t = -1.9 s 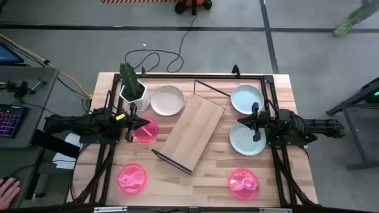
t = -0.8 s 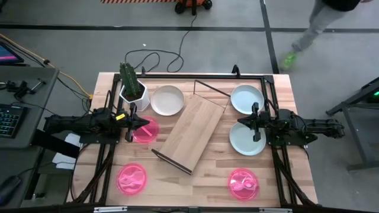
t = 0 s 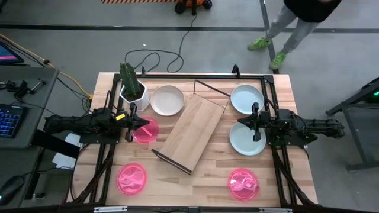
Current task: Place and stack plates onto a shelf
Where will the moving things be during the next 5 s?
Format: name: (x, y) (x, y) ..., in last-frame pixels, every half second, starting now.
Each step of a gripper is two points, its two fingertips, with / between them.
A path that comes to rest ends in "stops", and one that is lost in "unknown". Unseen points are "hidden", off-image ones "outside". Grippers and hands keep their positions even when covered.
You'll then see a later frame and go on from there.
robot's right gripper: (237, 121)/(237, 121) (237, 121)/(237, 121) (237, 121)/(237, 121) (237, 120)/(237, 120) (248, 107)/(248, 107) (231, 107)/(231, 107) (238, 153)/(239, 150) (239, 156)/(242, 153) (238, 152)/(241, 148) stops

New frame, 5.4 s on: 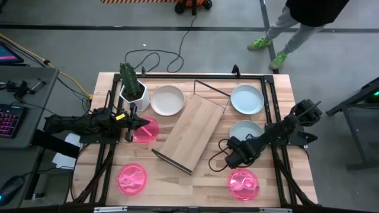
light blue plate: (248, 138) (248, 138) (248, 138) (246, 137) (217, 131) (212, 123) (206, 115) (204, 112) stops
robot's right gripper: (236, 153)/(239, 149) (237, 154)/(240, 150) (239, 154)/(242, 151) (240, 150)/(240, 150) (217, 149)/(217, 149) (205, 133)/(205, 133) (206, 129)/(206, 129) (208, 130)/(208, 129) (208, 129)/(207, 123) (224, 143)/(226, 136) (220, 143)/(222, 136)

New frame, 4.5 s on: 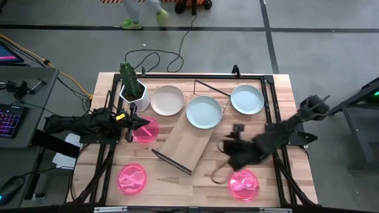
pink plastic plate: (145, 130) (145, 130) (145, 130) (145, 130) (145, 130) (145, 130) (145, 130) (145, 129) (150, 123) (171, 123) (188, 137)
robot's left gripper: (150, 122)/(150, 122) (150, 122)/(150, 122) (150, 122)/(150, 122) (149, 120)/(149, 120) (154, 122)/(153, 126) (147, 146)/(146, 152) (144, 143)/(143, 148) (143, 141)/(143, 145) (144, 135)/(144, 135) (169, 133)/(169, 133) (177, 147)/(177, 147)
robot's right gripper: (224, 143)/(226, 136) (220, 143)/(222, 136) (220, 120)/(222, 114) (231, 119)/(231, 113) (232, 123)/(231, 117) stops

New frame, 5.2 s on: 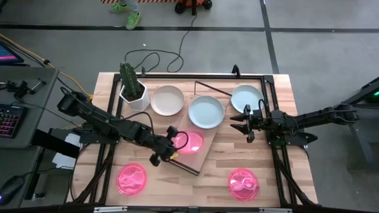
robot's left gripper: (176, 150)/(176, 150) (175, 151)/(175, 151) (175, 153)/(174, 153) (176, 150)/(174, 153) (174, 138)/(173, 141) (163, 133)/(163, 133) (158, 125)/(158, 125) stops
robot's right gripper: (230, 124)/(230, 119) (230, 124)/(230, 119) (230, 124)/(230, 119) (230, 124)/(230, 119) (230, 124)/(230, 119) (230, 125)/(230, 119) (230, 124)/(230, 118) (230, 123)/(230, 117) (239, 114)/(243, 109) (240, 114)/(244, 110) (239, 116)/(242, 112)

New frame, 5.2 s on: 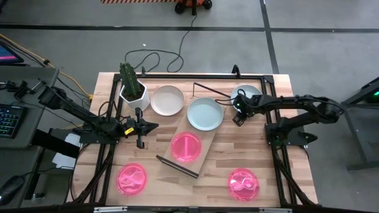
light blue plate: (248, 99) (248, 92) (248, 84) (232, 95) (216, 106) (204, 115) stops
robot's right gripper: (239, 116)/(242, 112) (243, 111)/(243, 111) (241, 96)/(241, 96) (221, 108)/(221, 108) (208, 125)/(208, 125) (207, 135)/(207, 135) (207, 143)/(207, 143) (204, 133)/(204, 133) (204, 129)/(204, 129) (205, 132)/(205, 124) (223, 141)/(225, 132)

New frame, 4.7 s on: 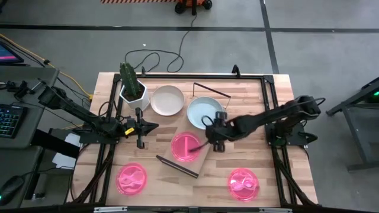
robot's left gripper: (159, 125)/(159, 125) (159, 127)/(159, 127) (159, 127)/(159, 127) (159, 127)/(159, 127) (159, 124)/(159, 124) (163, 110)/(164, 112) (166, 108)/(168, 112) (166, 109)/(168, 113) (166, 109)/(167, 114) (164, 110)/(165, 115) (163, 109)/(164, 114)
robot's right gripper: (211, 136)/(212, 127) (222, 141)/(224, 132) (223, 124)/(226, 115) (225, 117)/(225, 109) (229, 121)/(229, 112) (236, 116)/(236, 112) (235, 115)/(235, 114) stops

